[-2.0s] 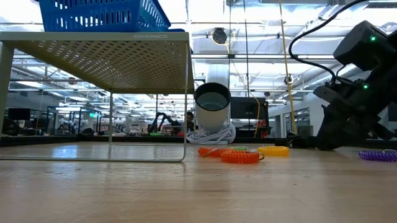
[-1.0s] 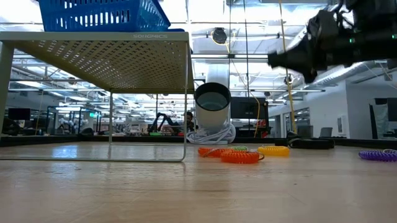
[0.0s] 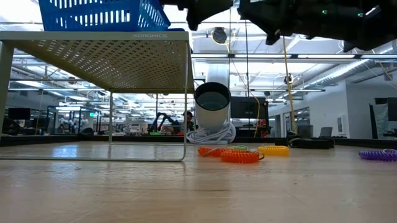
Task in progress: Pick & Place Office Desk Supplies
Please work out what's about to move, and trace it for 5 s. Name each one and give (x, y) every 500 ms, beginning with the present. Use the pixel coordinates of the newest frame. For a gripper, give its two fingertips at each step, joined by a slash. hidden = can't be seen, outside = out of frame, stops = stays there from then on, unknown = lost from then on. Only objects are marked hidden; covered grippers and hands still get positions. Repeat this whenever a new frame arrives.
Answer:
small black strap loop: (244, 8) (234, 3) (230, 4) (230, 6) hidden hidden hidden hidden hidden hidden hidden
robot's left gripper: (235, 1)/outside (239, 4)/outside outside outside outside outside (162, 8)/(162, 7) (161, 24)/(163, 11) (162, 20)/(164, 3) stops
robot's right gripper: (243, 8)/(242, 9) (231, 1)/(231, 2) (231, 5)/(230, 6) (230, 7)/(230, 8) (240, 13)/(236, 22) (262, 18)/(258, 28) (263, 19)/(259, 29) (263, 21)/(259, 30) (276, 88)/(279, 89) (308, 125)/(311, 123) (323, 143)/(326, 140)

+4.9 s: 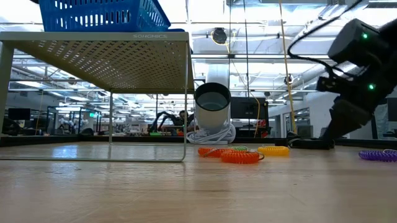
black strap loop: (316, 144) (316, 144) (289, 103) (281, 43) (263, 20) (240, 6) hidden hidden hidden (203, 2) hidden
robot's left gripper: (162, 21)/(164, 6) (162, 21)/(164, 6) (163, 21)/(164, 6) (165, 11)/outside (186, 11)/outside (190, 9)/outside (190, 1)/outside outside outside outside outside
robot's right gripper: (322, 137)/(326, 134) (324, 149)/(325, 148) (293, 115)/(293, 115) (282, 35)/(282, 36) (279, 32)/(279, 32) (245, 12)/(245, 12) outside (208, 2)/(208, 2) (207, 6)/(207, 7) (205, 13)/(206, 15) (226, 42)/(229, 49)

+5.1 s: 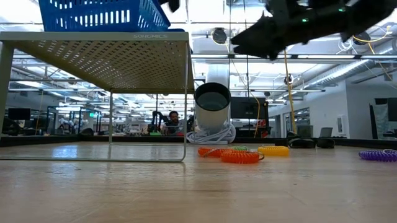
black strap loop: (302, 143) (302, 143) (302, 143) (302, 143) (302, 143) (302, 143) (303, 143) (299, 135) (285, 115) (272, 96) (252, 49)
robot's left gripper: outside (165, 14)/(165, 13) (164, 28)/(164, 22) (161, 30)/(161, 18) (160, 24)/(160, 11) (165, 38)/(165, 27) (166, 36)/(167, 26) (166, 35)/(167, 25) (166, 36)/(167, 25) (167, 29)/(168, 17) (172, 9)/outside
robot's right gripper: (234, 40)/(237, 49) (263, 30)/(263, 40) (267, 31)/(268, 41) (267, 36)/(268, 45) (281, 100)/(285, 99) (304, 132)/(309, 131) (311, 141)/(315, 141) (305, 143)/(309, 142) (308, 147)/(309, 146) (278, 106)/(278, 106) (250, 52)/(250, 52)

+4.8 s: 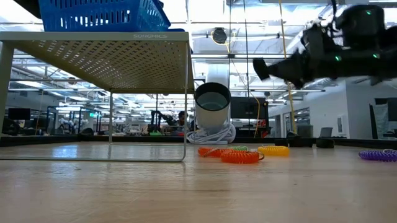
black strap loop: (261, 69) (239, 19) (238, 7) (235, 10) (232, 12) (222, 12) hidden hidden hidden hidden hidden
robot's left gripper: (169, 16)/(169, 1) (190, 6)/outside outside outside outside outside outside (159, 14)/(159, 11) (161, 19)/(160, 10) (162, 23)/(162, 1) (162, 22)/(162, 1)
robot's right gripper: (263, 68)/(264, 68) (244, 21)/(244, 21) (242, 9)/(242, 9) (236, 12)/(236, 12) (235, 13)/(235, 13) (236, 14)/(235, 17) (244, 22)/(243, 30) (245, 26)/(244, 33) (245, 27)/(244, 34) (244, 38)/(245, 44) (273, 111)/(279, 111)

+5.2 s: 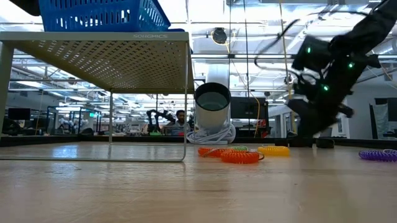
black strap loop: (325, 143) (325, 143) (310, 141) (310, 141) (310, 141) (309, 141) (300, 127) (279, 94) (263, 37) (244, 7) (243, 4)
robot's left gripper: (162, 22)/(162, 1) (162, 22)/(162, 3) (162, 23)/(162, 5) (161, 24)/(162, 6) (161, 25)/(162, 7) (161, 25)/(162, 7) (161, 25)/(162, 7) (161, 25)/(162, 7) (172, 11)/outside outside (250, 6)/outside
robot's right gripper: (300, 133)/(308, 133) (305, 140)/(314, 142) (281, 126)/(287, 131) (295, 112)/(302, 116) (316, 134)/(325, 137) (312, 141)/(320, 146) (316, 143)/(319, 145) (287, 101)/(287, 101) (267, 41)/(267, 41) (248, 14)/(248, 14) (248, 6)/(248, 6)

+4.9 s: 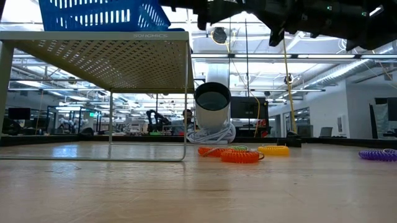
robot's left gripper: (248, 5)/outside (252, 2)/outside outside outside outside (160, 4)/(159, 4) (159, 9)/(158, 6) (159, 13)/(159, 8) (158, 24)/(159, 12) stops
robot's right gripper: (248, 5)/(248, 6) (247, 11)/(247, 11) (247, 12)/(246, 12) (245, 30)/(245, 35) (259, 30)/(258, 38) (263, 29)/(262, 37) (263, 30)/(262, 38) (263, 30)/(262, 38) (263, 30)/(262, 38) (273, 81)/(278, 81) (298, 122)/(304, 120)

